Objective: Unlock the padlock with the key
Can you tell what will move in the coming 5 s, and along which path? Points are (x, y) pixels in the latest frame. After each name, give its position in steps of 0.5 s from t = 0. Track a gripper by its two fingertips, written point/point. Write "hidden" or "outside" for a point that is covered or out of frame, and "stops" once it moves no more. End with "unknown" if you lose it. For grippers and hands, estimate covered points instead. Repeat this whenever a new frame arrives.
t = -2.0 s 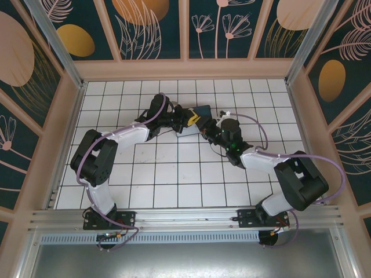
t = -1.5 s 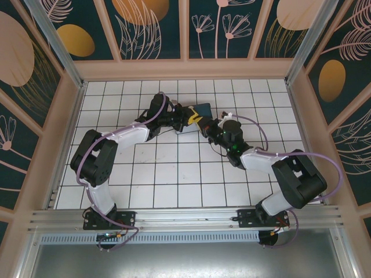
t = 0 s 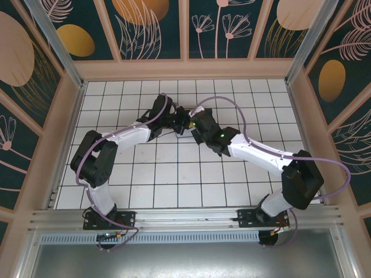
small black padlock: hidden (195, 115) (196, 114) hidden hidden hidden (192, 122) hidden hidden hidden hidden
small silver keys on a ring: hidden (201, 125) (202, 126) (200, 127) (198, 128) (195, 130) (192, 133) (190, 134) hidden hidden hidden
robot's left gripper: (197, 120)/(197, 120) (199, 119)/(199, 119) (198, 119)/(199, 118) (197, 122)/(198, 120) (197, 122)/(199, 117) (196, 123)/(197, 122) (184, 129)/(189, 122) (168, 103)/(178, 97) (169, 111)/(179, 108) stops
robot's right gripper: (201, 127)/(201, 126) (203, 125)/(209, 123) (205, 128)/(208, 133) (202, 122)/(202, 127) (208, 122)/(208, 126) (207, 123)/(208, 127) (210, 122)/(211, 126) (190, 113)/(198, 117) (183, 127)/(194, 125) (190, 129)/(200, 127) (201, 123)/(208, 122)

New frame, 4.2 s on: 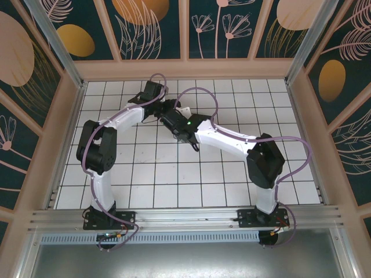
dark blue box with starry painted lid: (192, 126) (195, 125) (195, 125) (194, 125) (197, 123) (214, 122) stops
small silver keys on a ring: hidden hidden (196, 134) hidden hidden (220, 128) (219, 129) (218, 129) (217, 130) (213, 127) (213, 127)
robot's left gripper: (169, 111)/(179, 108) (169, 112)/(178, 110) (167, 112)/(177, 109) (167, 111)/(177, 109) (167, 111)/(177, 109) (168, 111)/(178, 109) (171, 108)/(180, 106) (176, 108)/(186, 107) (187, 107)/(197, 107) (200, 105)/(208, 106) (202, 106)/(209, 108)
robot's right gripper: (185, 131)/(195, 128) (192, 125)/(197, 124) (199, 120)/(208, 119) (190, 121)/(200, 120) (197, 122)/(203, 121) (219, 117)/(223, 119) (222, 119)/(225, 122) (222, 120)/(227, 125) (219, 121)/(224, 126) (217, 119)/(220, 122) (217, 120)/(220, 123)

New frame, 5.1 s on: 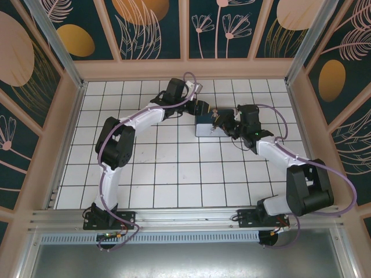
dark blue box with starry painted lid: (214, 123) (214, 123) (213, 124) (214, 127) (215, 130) (216, 132) (218, 131) (226, 129) (229, 132) (228, 130) (229, 129)
small black padlock: (217, 118) (216, 119) (217, 120) (218, 122) hidden hidden hidden hidden (233, 125) stops
small silver keys on a ring: (213, 127) (212, 128) (215, 130) (216, 132) (215, 136) hidden hidden hidden (235, 132) stops
robot's left gripper: (202, 106)/(209, 108) (201, 107)/(207, 109) (201, 114)/(206, 117) (201, 118)/(206, 120) (203, 121)/(208, 121) (206, 127)/(211, 127) (207, 127)/(211, 128) (217, 134)/(222, 135) (217, 134)/(221, 135) (216, 132)/(223, 133) (221, 129)/(227, 129)
robot's right gripper: (217, 121)/(219, 123) (215, 120)/(216, 121) (218, 122)/(219, 123) (218, 124)/(220, 125) (220, 128)/(222, 128) (225, 128)/(226, 129) (226, 128)/(227, 129) (224, 121)/(225, 121) (236, 122)/(238, 122) stops

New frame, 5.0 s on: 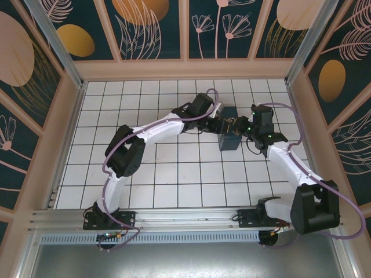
dark blue box with starry painted lid: (229, 129) (230, 129) (227, 127) (222, 125) (218, 122) (205, 123) (167, 132) (162, 135) stops
small black padlock: (235, 123) (234, 119) (257, 116) (254, 128) (251, 139) (248, 148) stops
small silver keys on a ring: (237, 132) (235, 129) (254, 127) (253, 137) (251, 148) (250, 156) stops
robot's left gripper: (221, 129)/(227, 129) (222, 129)/(227, 129) (216, 127)/(223, 127) (209, 120)/(216, 119) (212, 116)/(217, 116) (201, 114)/(207, 112) (189, 128)/(195, 126) (150, 109)/(169, 108) (100, 137)/(121, 133) (98, 128)/(119, 125) (99, 127)/(119, 124)
robot's right gripper: (237, 122)/(238, 123) (235, 118)/(237, 118) (258, 115)/(260, 116) (254, 138)/(259, 142) (237, 132)/(237, 132) (214, 124)/(214, 124) (193, 133)/(194, 133) (209, 116)/(225, 120) (246, 126)/(265, 131) (252, 127)/(271, 130) (252, 125)/(272, 128)

